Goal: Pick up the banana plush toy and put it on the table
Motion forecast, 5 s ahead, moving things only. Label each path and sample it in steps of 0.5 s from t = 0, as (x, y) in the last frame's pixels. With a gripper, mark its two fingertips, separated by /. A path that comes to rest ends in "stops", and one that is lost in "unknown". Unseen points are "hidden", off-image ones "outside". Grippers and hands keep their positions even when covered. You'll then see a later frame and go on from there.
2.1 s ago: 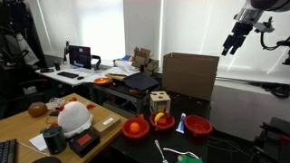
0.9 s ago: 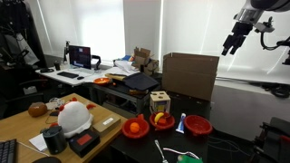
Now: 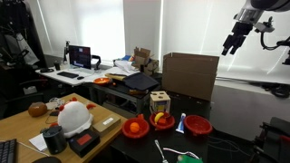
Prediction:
gripper: (231, 54)/(224, 55) (231, 54)/(224, 55) (231, 54)/(224, 55) (231, 54)/(224, 55) (228, 53)/(221, 55) (206, 54)/(200, 56) (187, 62)/(181, 65) (176, 74)/(169, 77) (170, 86)/(161, 90) (170, 90)/(160, 94) (170, 97)/(160, 101)

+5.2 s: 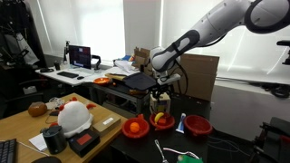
gripper: (170, 99)/(159, 103) (171, 103)/(159, 106) (168, 106)/(156, 107) (168, 109)/(156, 111) (166, 113)/(154, 114) (166, 114)/(154, 115) (167, 114)/(155, 116) (167, 116)/(156, 117) (162, 117)/(158, 117) (159, 116)/(158, 116) (157, 114)/(157, 114)

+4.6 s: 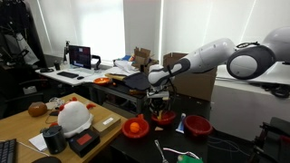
gripper: (158, 116)/(158, 116) (157, 114)/(156, 114) (158, 107)/(158, 107) (167, 106)/(161, 107) (171, 103)/(160, 106) (173, 107)/(161, 109) (173, 109)/(161, 111) (170, 111)/(159, 113) (169, 113)/(157, 114) (168, 115)/(157, 116) (166, 116)/(159, 116)

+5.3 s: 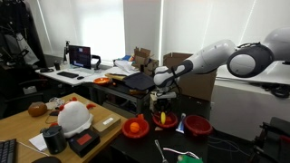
yellow banana plush toy: (163, 118) (164, 115) (164, 110) (165, 109) (166, 112) (182, 114) (200, 121) (206, 130) (196, 135) (186, 140) (182, 143)
gripper: (164, 116)/(161, 116) (165, 112)/(163, 112) (165, 107)/(163, 107) (164, 107)/(161, 107) (164, 110)/(162, 111) (177, 111)/(175, 113) (195, 119)/(194, 121) (197, 131)/(196, 133) (180, 132)/(179, 134) (175, 137)/(174, 140) (177, 136)/(174, 143)

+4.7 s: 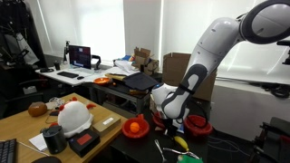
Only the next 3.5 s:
gripper: (175, 138)/(173, 141) (177, 134)/(173, 143) (176, 124)/(169, 134) (178, 107)/(170, 115) (180, 87)/(171, 92) (181, 67)/(171, 71) (185, 58)/(177, 61) (193, 54)/(185, 56)

